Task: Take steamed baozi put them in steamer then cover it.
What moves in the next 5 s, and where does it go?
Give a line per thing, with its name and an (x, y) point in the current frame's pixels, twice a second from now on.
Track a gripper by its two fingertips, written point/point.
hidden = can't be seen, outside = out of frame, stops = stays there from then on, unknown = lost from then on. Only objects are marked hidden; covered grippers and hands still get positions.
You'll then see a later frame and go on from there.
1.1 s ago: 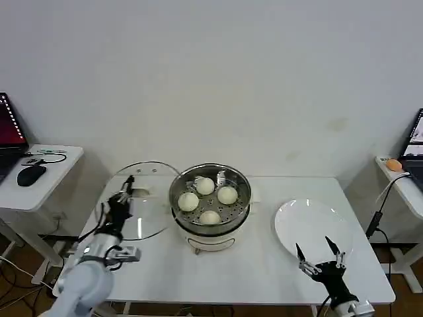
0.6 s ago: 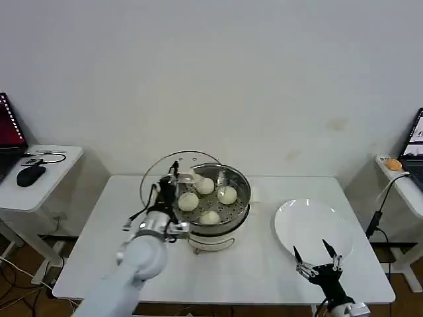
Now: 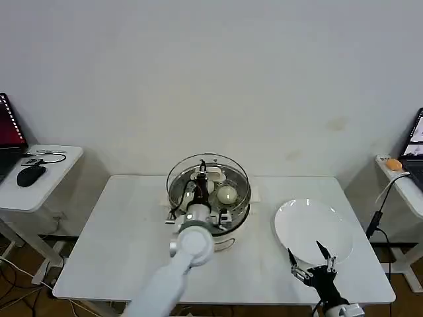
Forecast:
robot's left gripper: (208, 163)/(208, 163) (212, 167)/(212, 167) (211, 171)/(211, 171) (210, 172)/(210, 172) (210, 164)/(211, 181) (210, 166)/(213, 183) (201, 165)/(208, 183) (123, 178)/(151, 187) (98, 215)/(127, 216) (100, 232)/(128, 232) (105, 237)/(132, 238)
robot's right gripper: (290, 244)/(314, 238) (287, 246)/(311, 239) (285, 248)/(309, 241) (284, 248)/(308, 242) (282, 249)/(306, 242) (283, 250)/(306, 243) (283, 251)/(306, 244) (284, 249)/(309, 242) (283, 251)/(307, 245) (281, 254)/(305, 247) (277, 257)/(300, 249)

